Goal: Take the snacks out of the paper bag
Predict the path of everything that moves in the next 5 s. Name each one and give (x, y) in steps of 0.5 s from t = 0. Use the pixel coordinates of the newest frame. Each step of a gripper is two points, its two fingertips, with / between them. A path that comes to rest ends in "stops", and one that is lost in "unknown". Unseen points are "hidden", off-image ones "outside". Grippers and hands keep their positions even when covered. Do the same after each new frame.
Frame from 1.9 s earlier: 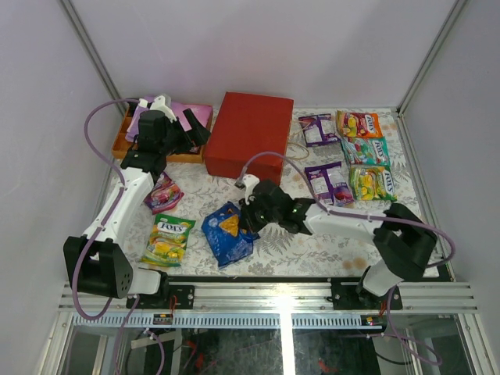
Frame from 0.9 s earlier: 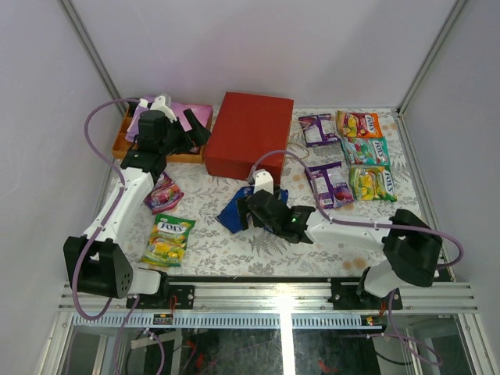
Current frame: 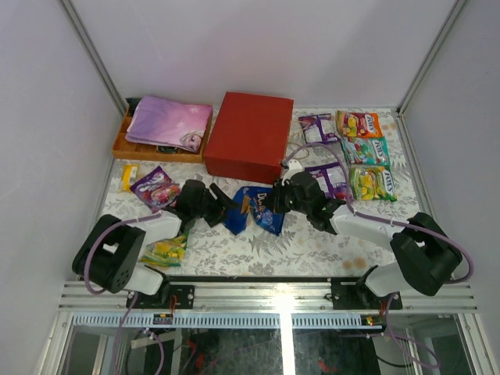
blue Doritos bag: (254, 209) (253, 208) (257, 208) (260, 209) (260, 209) (255, 206) (253, 205) (259, 191) (231, 189) (213, 198) (236, 209)
robot's left gripper: (231, 216)/(240, 206) (213, 203)/(225, 190) (192, 197)/(207, 186) (207, 214)/(226, 205) (210, 215)/(229, 206) (212, 212)/(231, 204) (215, 208)/(234, 200) (207, 211)/(228, 203) (188, 190)/(209, 178) (171, 186)/(192, 173) (192, 196)/(213, 187)
robot's right gripper: (262, 202)/(263, 202) (273, 208)/(273, 207) (277, 206)/(297, 201) (292, 209)/(313, 208) (301, 218)/(305, 220) (285, 209)/(291, 214) (275, 214)/(276, 214) (273, 190)/(273, 190) (260, 197)/(260, 197) (232, 192)/(232, 192) (269, 210)/(288, 203)

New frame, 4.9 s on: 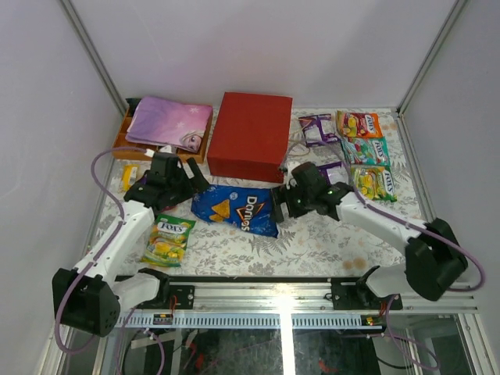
red paper bag: (250, 136) (250, 136) (250, 136) (250, 136) (250, 136) (250, 136) (258, 128) (275, 123) (280, 127) (286, 131) (288, 133)
robot's left gripper: (189, 195)/(210, 185) (215, 205)/(233, 198) (208, 206)/(229, 198) (207, 181)/(230, 173) (205, 183)/(228, 176) (204, 185)/(228, 178) (203, 185)/(226, 178) (205, 184)/(229, 177) (215, 182)/(238, 175) stops
robot's right gripper: (270, 218)/(291, 210) (250, 204)/(250, 204) (262, 217)/(268, 216) (282, 149)/(304, 147) (312, 120)/(329, 130) (303, 120)/(307, 123) (276, 107)/(276, 107) (272, 75)/(272, 75) (261, 96)/(261, 96) (246, 97)/(269, 91) (324, 109)/(358, 109)

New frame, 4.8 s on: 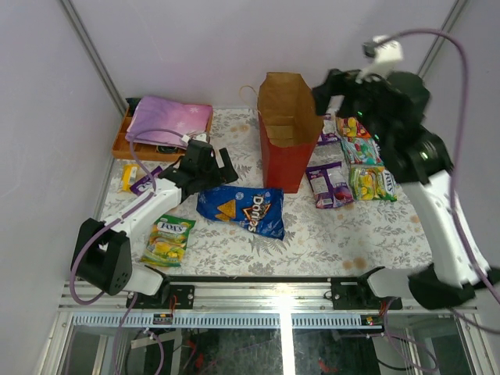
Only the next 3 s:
red paper bag: (288, 133) (288, 133) (287, 131) (282, 123) (280, 115) stops
robot's left gripper: (215, 183)/(237, 175) (215, 187)/(237, 180) (215, 189)/(237, 182) (213, 186)/(235, 179) (204, 176)/(227, 168) (192, 167)/(218, 163) (188, 168)/(215, 164)
robot's right gripper: (310, 89)/(344, 84) (303, 181)/(329, 181) (290, 183)/(312, 184) (282, 165)/(303, 166) (280, 157)/(304, 157) (300, 188)/(324, 189) (309, 189)/(334, 190)

